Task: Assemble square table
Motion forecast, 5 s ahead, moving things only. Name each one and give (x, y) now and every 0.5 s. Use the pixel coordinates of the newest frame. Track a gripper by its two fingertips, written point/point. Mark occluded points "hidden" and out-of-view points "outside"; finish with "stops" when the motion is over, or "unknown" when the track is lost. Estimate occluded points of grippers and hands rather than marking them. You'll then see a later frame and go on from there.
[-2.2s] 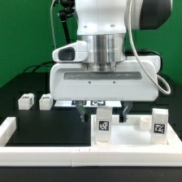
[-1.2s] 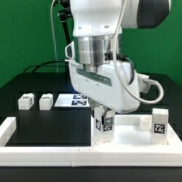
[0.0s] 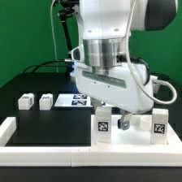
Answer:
gripper: (101, 119)/(120, 128) (94, 120)/(123, 125) (89, 121)/(120, 121) (97, 121)/(111, 122) (97, 120)/(108, 123) (100, 120)/(102, 125) (104, 120)/(104, 126) (100, 118)/(116, 127) (92, 119)/(120, 125) (88, 124)/(121, 125) (96, 124)/(110, 126)

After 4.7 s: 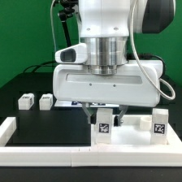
white table leg: (104, 127) (104, 127) (103, 127) (103, 128) (103, 128) (103, 128) (102, 127) (100, 127) (102, 127) stops
gripper: (92, 124)/(117, 125) (96, 123)/(108, 126) (95, 122)/(100, 127) (100, 121)/(98, 127) (99, 117)/(103, 128) (93, 119)/(112, 127) (81, 124)/(114, 126) (87, 124)/(106, 125) (90, 124)/(103, 126) (92, 122)/(98, 127) (97, 121)/(94, 126)

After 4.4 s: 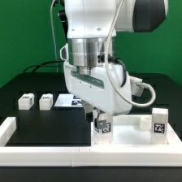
gripper: (91, 122)/(99, 126) (96, 121)/(95, 126) (97, 120)/(93, 126) (100, 118)/(92, 128) (104, 103)/(96, 113) (104, 104)/(97, 114) (103, 104)/(99, 114) (99, 104)/(111, 111) (96, 105)/(120, 110) (89, 110)/(118, 111) (84, 112)/(115, 111)

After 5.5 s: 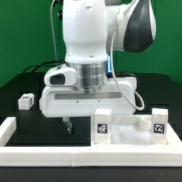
white table leg: (103, 128) (102, 128) (102, 128) (102, 128) (100, 126) (100, 123) (107, 121) (115, 119) (124, 117) (135, 115) (137, 114)
white table leg: (159, 128) (159, 128) (159, 128) (158, 128) (156, 126) (145, 116) (141, 111) (138, 107) (135, 103) (138, 101) (135, 101)
white square tabletop: (127, 135) (127, 135) (127, 135) (127, 135) (124, 133) (113, 129) (110, 127) (109, 125) (108, 124) (112, 122) (112, 122)
gripper: (74, 131)/(103, 131) (79, 136)/(108, 136) (90, 136)/(93, 136) (90, 136)/(93, 136) (90, 136)/(92, 136) (78, 135)/(80, 135) (83, 136)/(85, 135) (80, 136)/(82, 135) (92, 137)/(93, 136) (99, 137)/(99, 136) (121, 138)/(120, 137)

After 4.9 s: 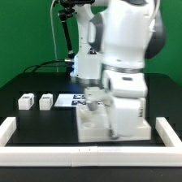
white table leg: (138, 115) (136, 112) (135, 109) (137, 107) (129, 106) (125, 106) (125, 108) (128, 109) (131, 109) (134, 109) (138, 109)
white table leg: (138, 101) (125, 100) (113, 98) (98, 98) (87, 97) (82, 97) (80, 101) (84, 104) (87, 106) (89, 108) (92, 109)
white square tabletop: (113, 122) (108, 122) (102, 123) (101, 124) (98, 125) (100, 126) (102, 129) (107, 131) (111, 132) (115, 133) (118, 134)
gripper: (113, 138)/(113, 137) (122, 139)/(121, 138) (119, 139)/(117, 138) (130, 138)/(128, 137) (130, 138)/(128, 137) (135, 137)/(133, 136) (135, 138)/(133, 138) (144, 139)/(142, 139) (142, 139)/(140, 139) (148, 139)/(146, 139) (153, 139)/(151, 139)

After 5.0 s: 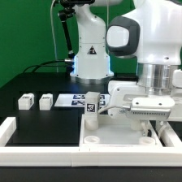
gripper: (153, 139)/(151, 139) (154, 139)/(152, 139) (152, 140)/(135, 139) (154, 142)/(124, 138) (155, 139)/(125, 135) (133, 101)/(103, 94) (83, 95)/(57, 86) (82, 95)/(62, 86) (58, 97)/(53, 88) (40, 97)/(46, 88) (37, 97)/(52, 90)

